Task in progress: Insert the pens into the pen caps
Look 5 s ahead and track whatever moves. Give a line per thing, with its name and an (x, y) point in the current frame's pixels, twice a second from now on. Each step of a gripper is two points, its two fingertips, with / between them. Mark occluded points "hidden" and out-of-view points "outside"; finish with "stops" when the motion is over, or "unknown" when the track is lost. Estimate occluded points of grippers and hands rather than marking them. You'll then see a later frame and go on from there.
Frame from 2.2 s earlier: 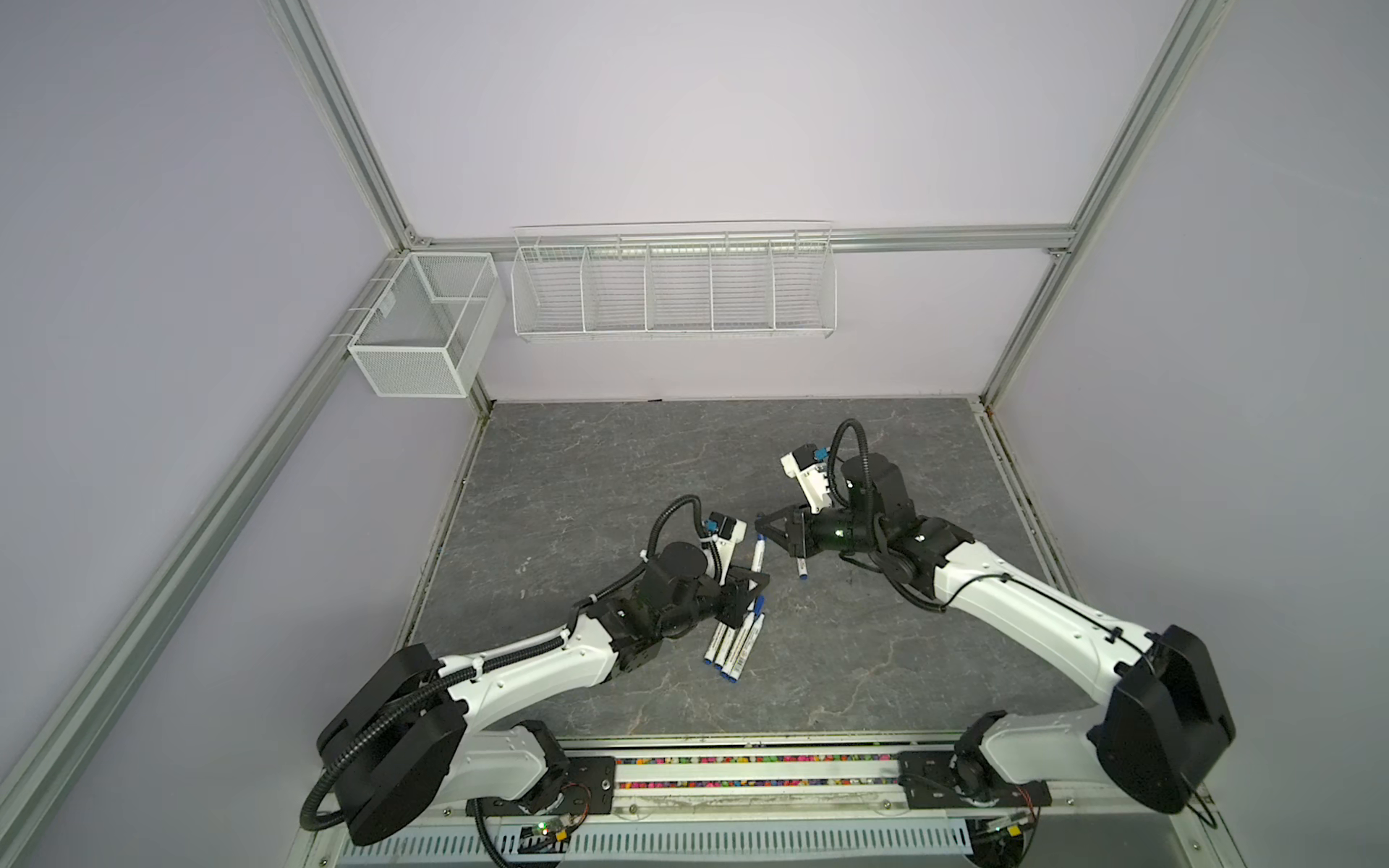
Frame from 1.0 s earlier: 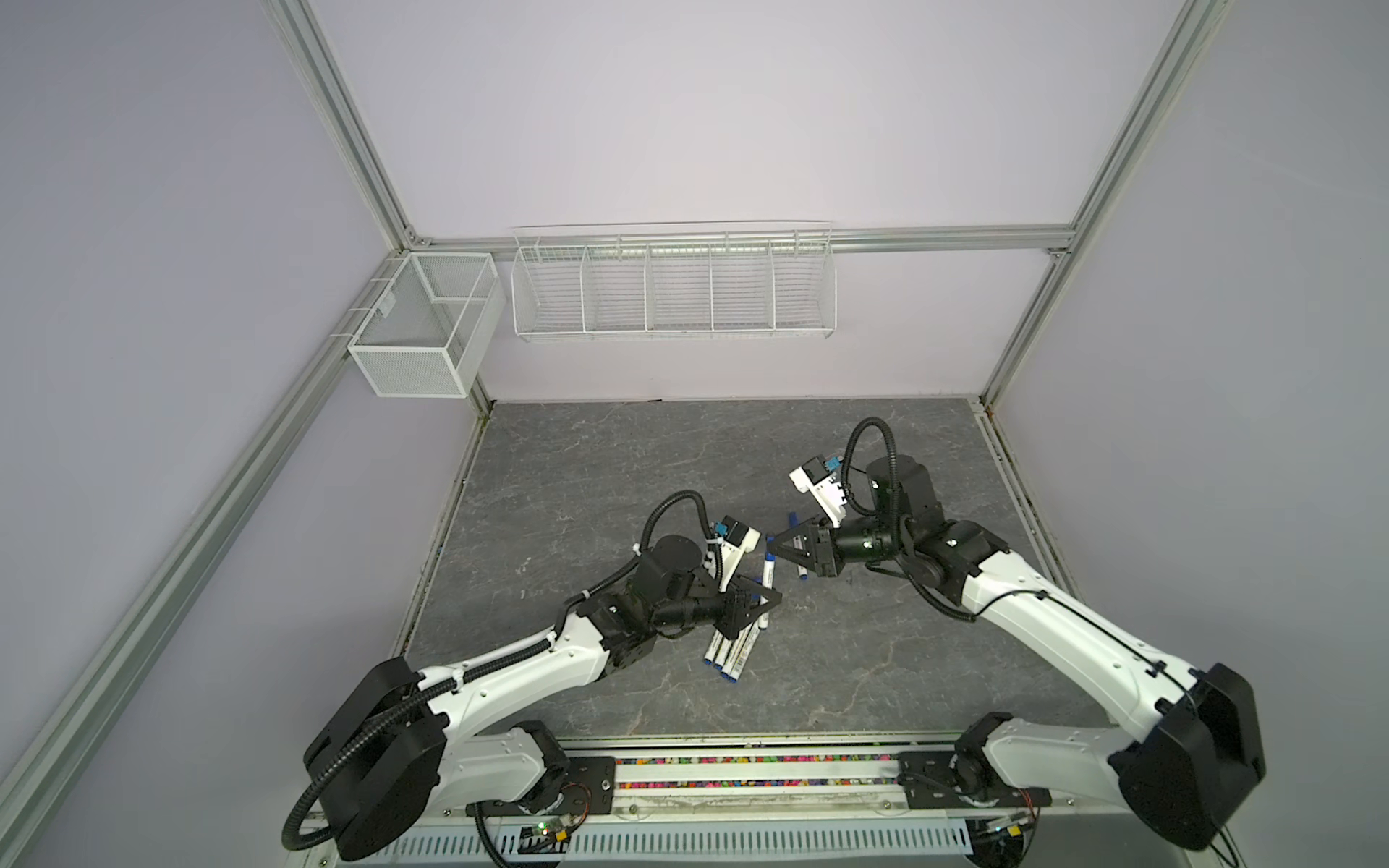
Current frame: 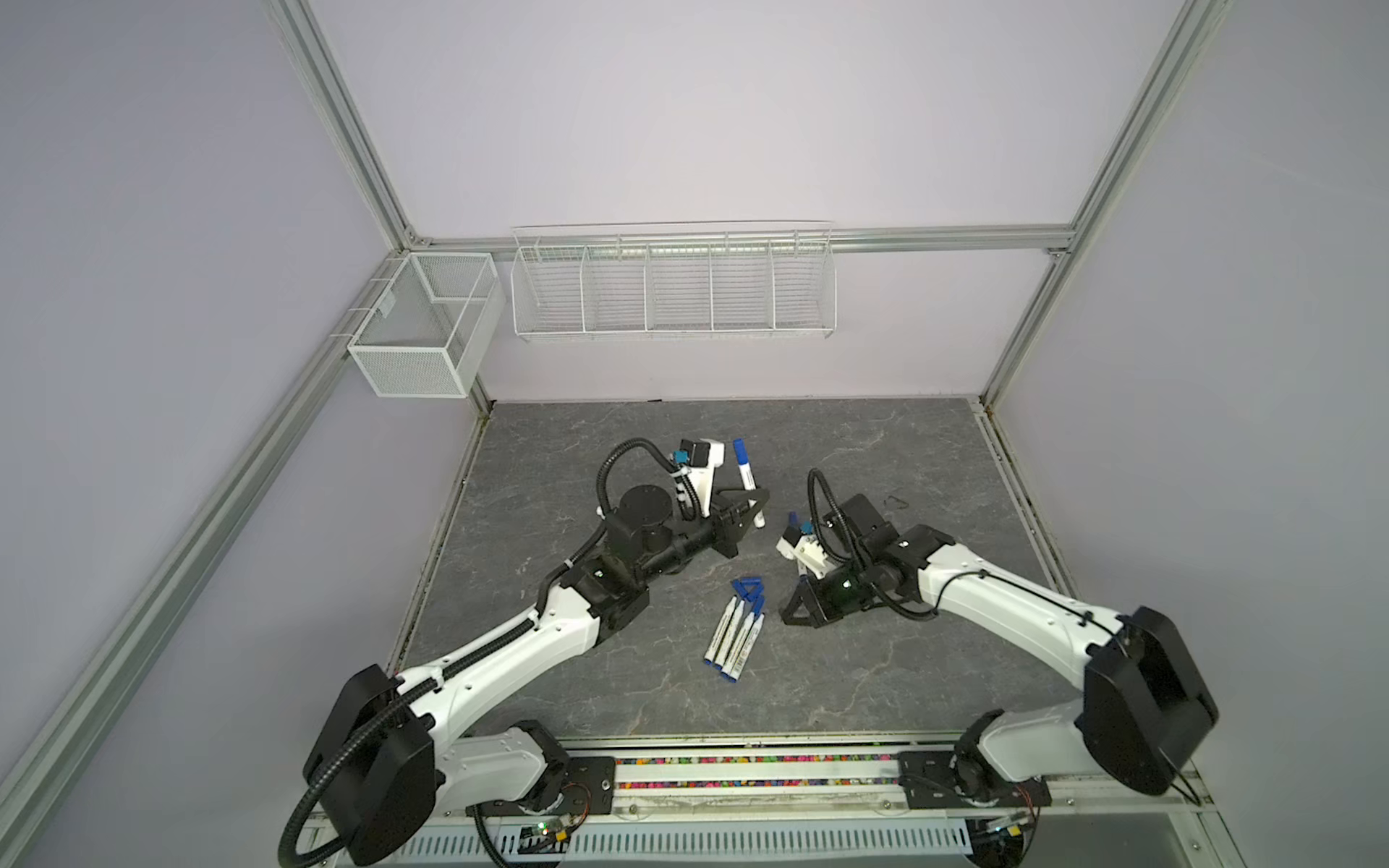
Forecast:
white marker pen: (751, 490) (751, 551) (755, 556) (758, 555) (764, 549) (795, 550) stops
blue pen cap: (740, 451) (749, 513) (753, 518) (756, 516) (768, 510) (795, 517) (809, 525) (797, 525) stops
left gripper: (762, 493)/(762, 503) (762, 556)/(760, 564) (766, 560)/(764, 569) (766, 558)/(767, 571) (766, 564)/(775, 575) (737, 583)/(751, 600) (718, 604)/(731, 620) (715, 616)/(731, 628) (710, 629)/(726, 638) (709, 628)/(721, 634) (710, 618)/(718, 622)
right gripper: (781, 614)/(788, 623) (773, 552)/(780, 563) (753, 536)/(759, 549) (750, 535)/(756, 546) (760, 527)/(764, 536) (788, 532)/(796, 537) (807, 536)/(820, 538) (806, 523)/(819, 529) (812, 531)/(825, 539) stops

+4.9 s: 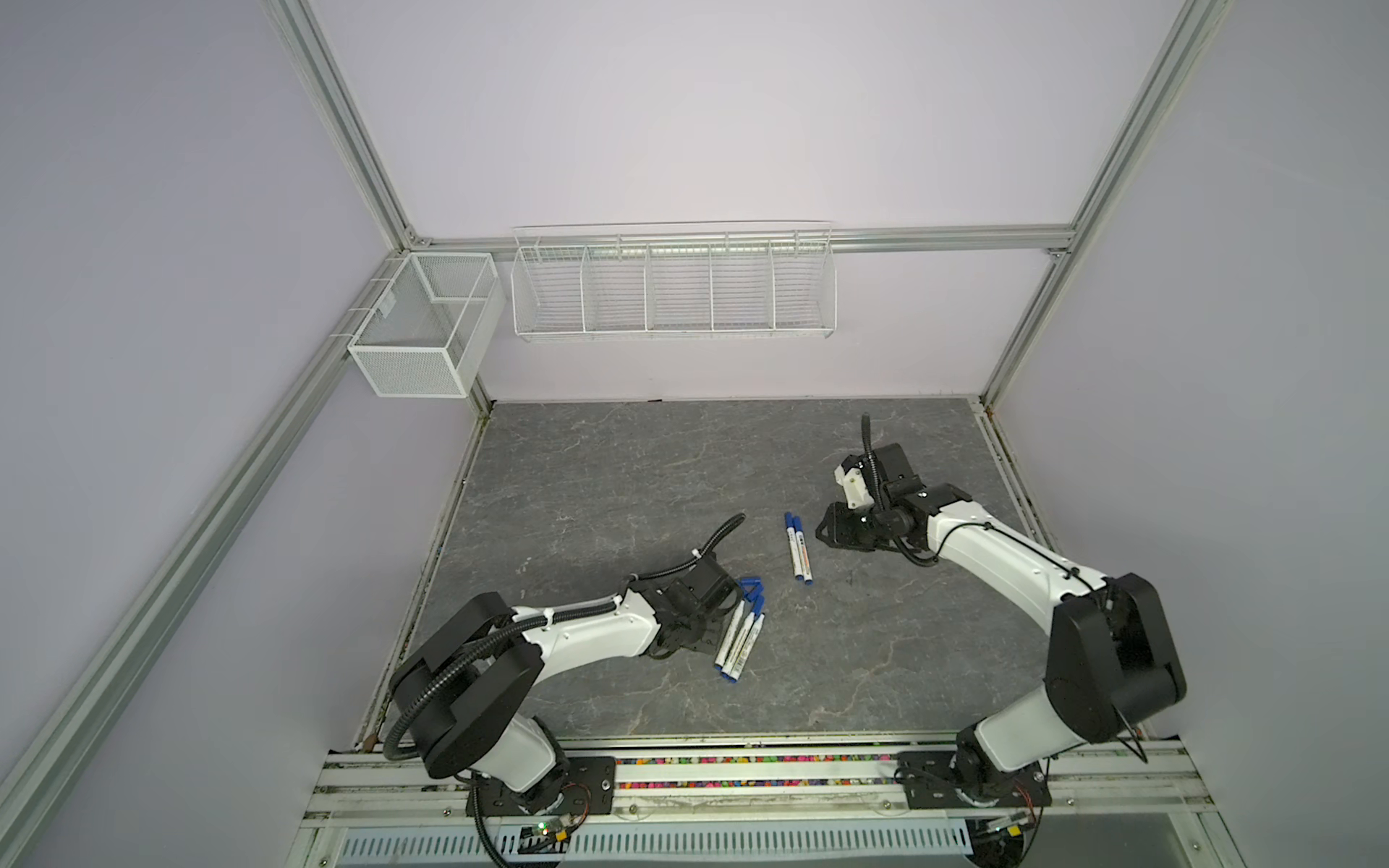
white marker pen: hidden (738, 582) (745, 580) (748, 576) (749, 573) (750, 568) (731, 566) (684, 564) stops
left gripper: (705, 623)/(714, 627) (727, 599)/(736, 604) (742, 586)/(749, 590) (746, 580)/(753, 585) (747, 579)/(755, 584) (750, 572)/(757, 577) (729, 573)/(738, 575) (684, 573)/(692, 573) stops
right gripper: (816, 534)/(827, 542) (767, 546)/(776, 555) (747, 549)/(754, 558) (746, 546)/(753, 554) (747, 545)/(753, 553) (748, 545)/(755, 553) (747, 553)/(755, 560) (747, 577)/(760, 586) stops

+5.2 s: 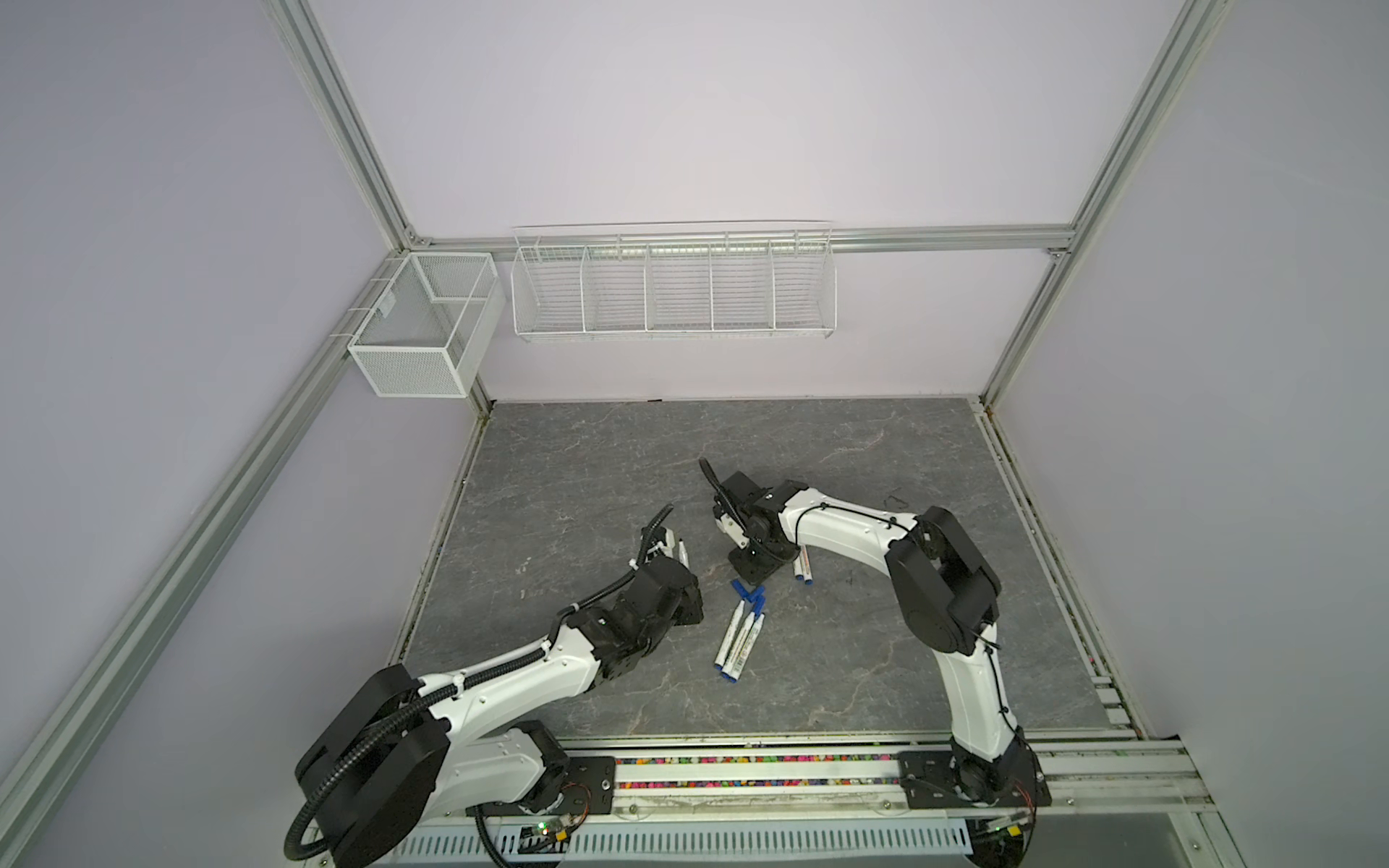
white marker pen: (688, 571) (705, 574) (734, 576) (748, 577) (749, 580) (753, 582) (760, 582) (767, 582) (762, 545) (754, 500) (749, 501)
blue pen cap: (751, 579) (763, 560) (763, 542) (758, 536) (755, 542) (758, 546) (764, 544) (769, 543) (760, 506) (746, 461) (740, 463)
left gripper: (686, 577)/(694, 577) (703, 581)/(712, 582) (734, 584)/(741, 590) (748, 586)/(754, 592) (749, 587)/(755, 594) (755, 587)/(759, 594) (765, 584)/(766, 592) (775, 582)/(773, 591) (771, 545)/(770, 555) (764, 500)/(763, 510) (759, 502)/(759, 512)
right gripper: (747, 577)/(757, 582) (759, 556)/(767, 561) (757, 534)/(765, 541) (751, 524)/(758, 533) (747, 531)/(754, 539) (751, 535)/(756, 544) (758, 534)/(762, 542) (765, 532)/(767, 541) (768, 564)/(772, 573) (771, 605)/(776, 614) (774, 606)/(780, 615)

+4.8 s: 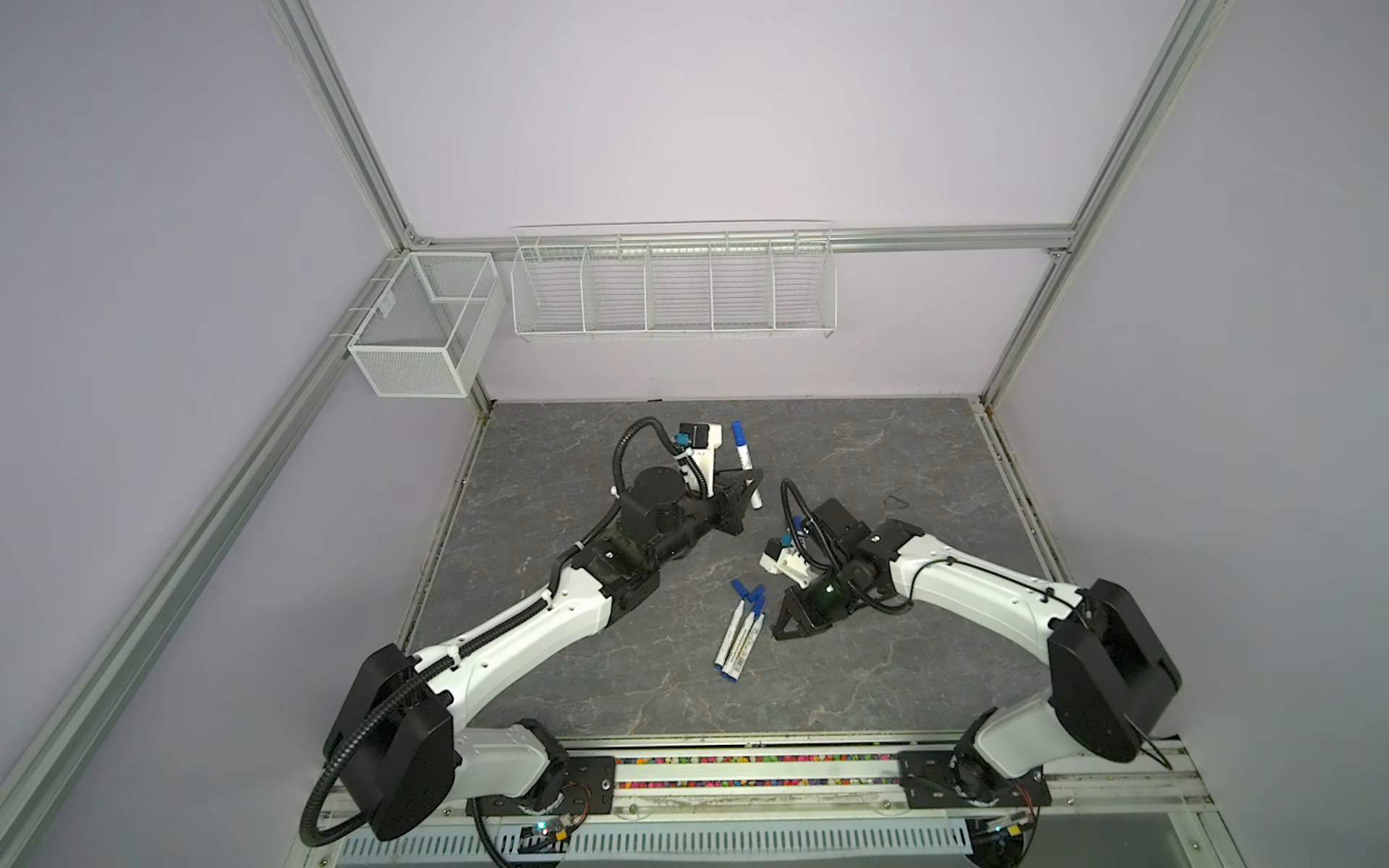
white marker pen: (749, 473) (749, 542) (755, 558) (759, 558) (764, 558) (796, 560) (819, 558) stops
blue pen cap: (738, 434) (742, 506) (755, 521) (759, 521) (766, 521) (796, 527) (813, 528) stops
left gripper: (760, 473)/(760, 484) (757, 545)/(757, 553) (766, 562)/(764, 571) (767, 562)/(767, 571) (763, 562)/(771, 572) (738, 575)/(752, 589) (719, 590)/(734, 605) (719, 601)/(734, 616) (721, 613)/(737, 625) (721, 625)/(738, 631) (719, 631)/(731, 637)
right gripper: (773, 629)/(779, 638) (775, 571)/(781, 582) (753, 540)/(760, 551) (750, 538)/(757, 546) (759, 535)/(763, 544) (790, 535)/(797, 541) (808, 535)/(820, 538) (807, 531)/(820, 535) (811, 532)/(824, 537) stops

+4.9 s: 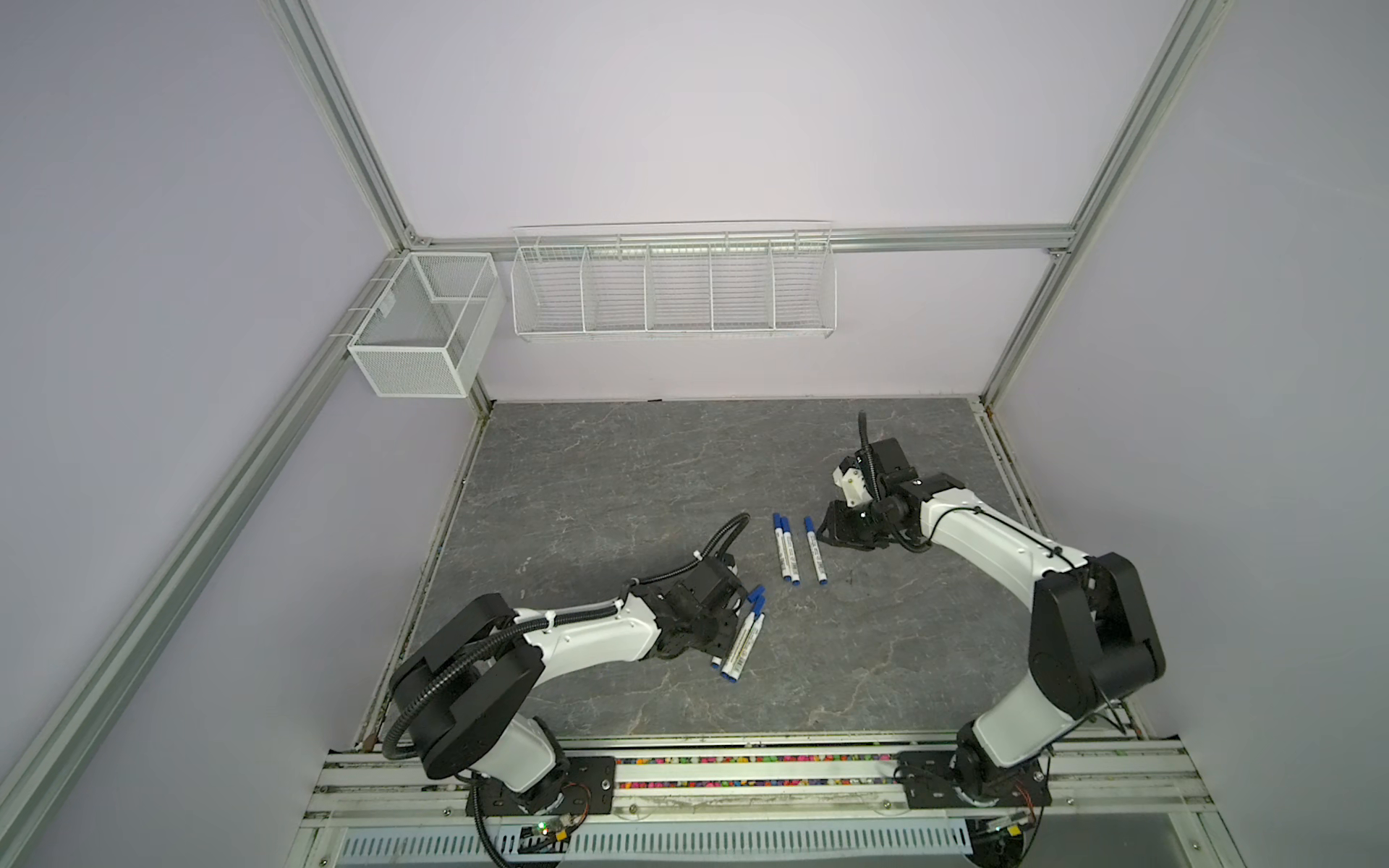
white marker pen: (729, 634) (718, 629) (721, 592) (725, 583) (730, 574) (735, 570) (724, 567) (681, 562) (669, 573) (664, 573) (682, 580)
blue pen cap: (738, 586) hidden (738, 586) (738, 586) (738, 586) hidden (738, 586) (738, 586) (738, 586) (738, 586) (749, 553)
left gripper: (721, 631)/(734, 638) (712, 629)/(721, 634) (714, 597)/(723, 601) (722, 584)/(731, 588) (730, 571)/(739, 576) (737, 570)/(746, 575) (725, 569)/(734, 573) (681, 573)/(690, 575) (669, 584)/(677, 584) (664, 586)/(673, 586) (680, 593)/(689, 595)
right gripper: (816, 536)/(829, 542) (818, 534)/(829, 540) (779, 542)/(788, 551) (758, 543)/(766, 552) (738, 544)/(744, 553) (730, 545)/(736, 553) (731, 548)/(738, 556) (729, 563)/(740, 570) (725, 582)/(738, 586) (729, 592)/(740, 592) (742, 549)/(753, 554)

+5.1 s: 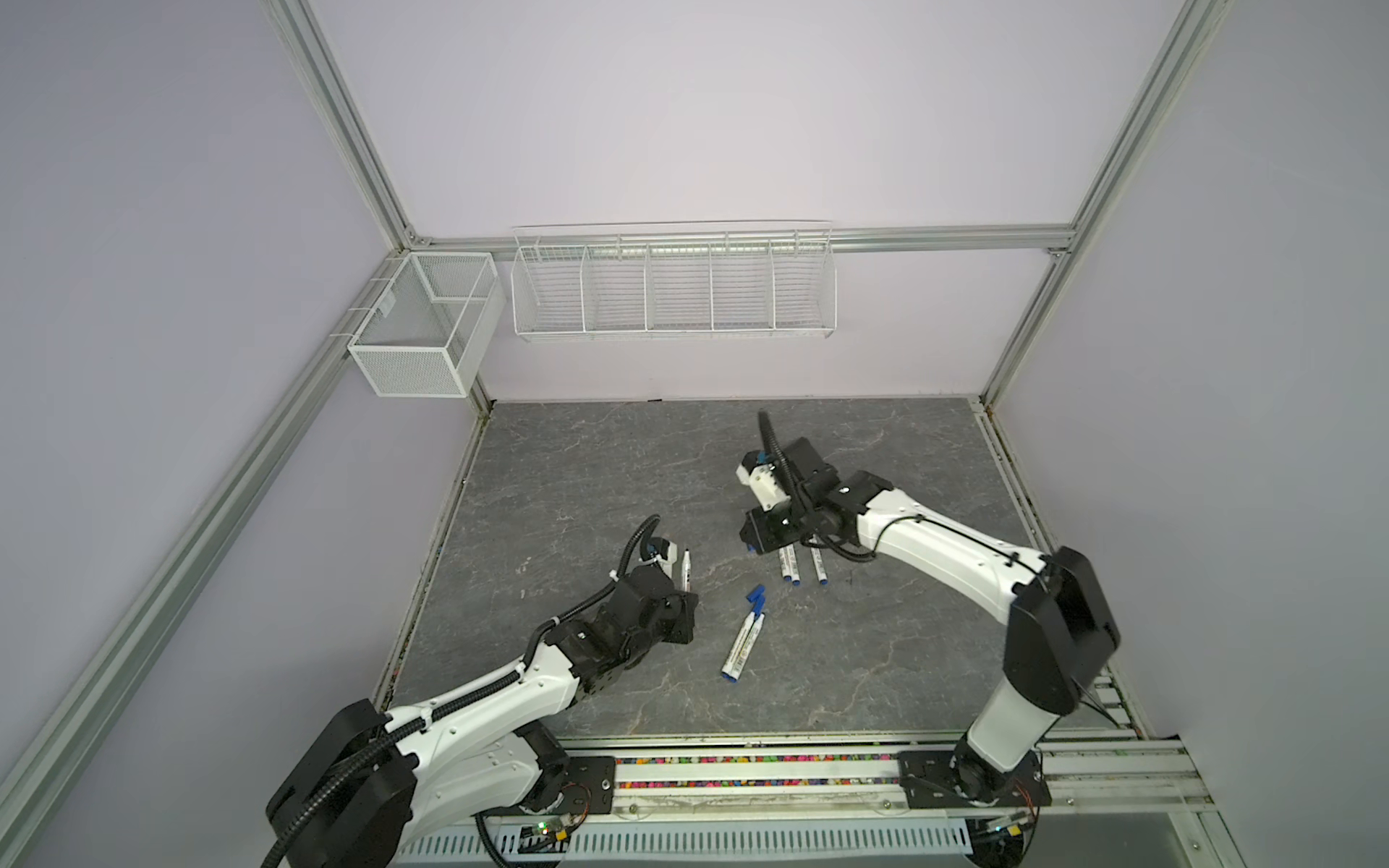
white marker pen: (686, 582) (721, 573) (729, 575) (729, 578) (730, 579) (731, 578) (731, 577) (736, 575) (743, 577) (747, 585) (747, 592)
left gripper: (684, 595)/(692, 597) (723, 584)/(729, 590) (734, 588)/(738, 595) (734, 588)/(738, 595) (734, 588)/(738, 595) (735, 588)/(739, 595) (736, 588)/(740, 595) (740, 584)/(744, 590) (748, 588)/(751, 596) (750, 597)/(751, 605) (749, 601)/(749, 610)
right gripper: (744, 540)/(755, 547) (736, 516)/(742, 525) (729, 514)/(736, 523) (726, 527)/(733, 535) (726, 531)/(732, 539) (728, 529)/(734, 538) (729, 527)/(736, 536) (736, 525)/(742, 534) (750, 530)/(755, 538) (758, 539)/(762, 548) (760, 547)/(764, 556)

